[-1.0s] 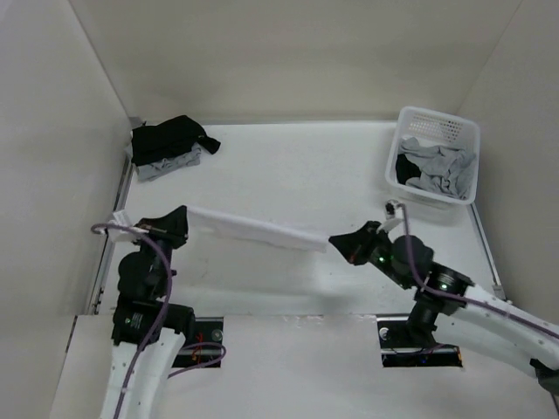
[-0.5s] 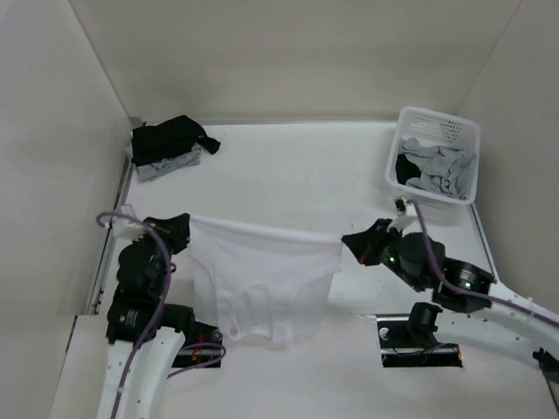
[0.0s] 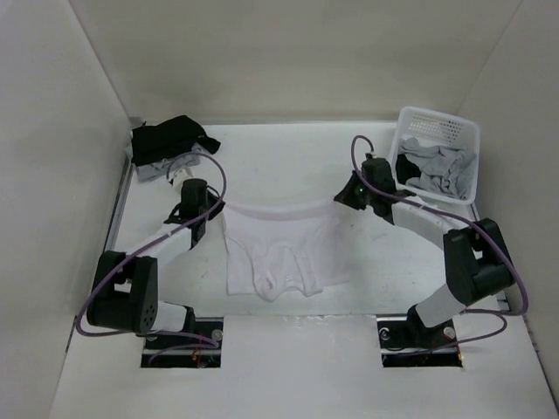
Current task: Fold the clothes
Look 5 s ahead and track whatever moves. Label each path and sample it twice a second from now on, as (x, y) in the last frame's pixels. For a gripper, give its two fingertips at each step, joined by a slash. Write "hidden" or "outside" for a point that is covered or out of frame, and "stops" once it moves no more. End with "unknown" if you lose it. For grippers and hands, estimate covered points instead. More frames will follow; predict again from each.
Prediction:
white tank top: (284, 247) (280, 232) (281, 236) (287, 241) (288, 242) (289, 243) (287, 243) (274, 242) stops
robot's left gripper: (218, 200)/(220, 199) (214, 206)/(216, 205) (212, 235)/(214, 233) (205, 249)/(210, 244) (276, 247)/(282, 245) (282, 258)/(287, 257) (274, 242)/(280, 239) (223, 230)/(229, 225) (224, 235)/(232, 230) (253, 238)/(260, 236) (251, 239)/(257, 235)
robot's right gripper: (336, 198)/(336, 198) (342, 213)/(342, 213) (342, 242)/(342, 242) (342, 252)/(354, 258) (332, 244)/(342, 249) (335, 245)/(335, 245) (331, 229)/(331, 229) (251, 230)/(256, 230) (262, 231)/(262, 231) (259, 232)/(259, 232) (259, 210)/(259, 210)

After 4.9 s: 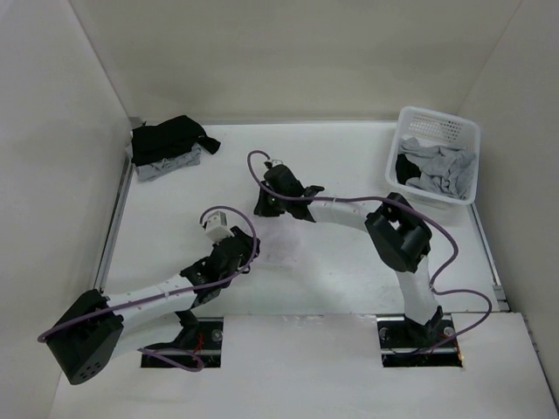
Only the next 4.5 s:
white tank top: (273, 243) (273, 242) (274, 240) (274, 239) (279, 239) (296, 231) (216, 135) (196, 135) (185, 146) (176, 155)
robot's left gripper: (251, 242)/(257, 239) (250, 236)/(257, 232) (250, 243)/(255, 240) (228, 242)/(246, 232) (255, 232)/(265, 228) (282, 213)/(284, 212) (202, 114)/(204, 112) (151, 191)/(157, 171) (253, 168)/(264, 163) (287, 217)/(306, 216)
robot's right gripper: (255, 212)/(255, 212) (270, 210)/(270, 210) (279, 220)/(279, 220) (276, 213)/(286, 216) (291, 224)/(302, 225) (310, 217)/(321, 219) (318, 214)/(330, 217) (306, 230)/(319, 231) (319, 221)/(319, 221) (326, 207)/(337, 209)

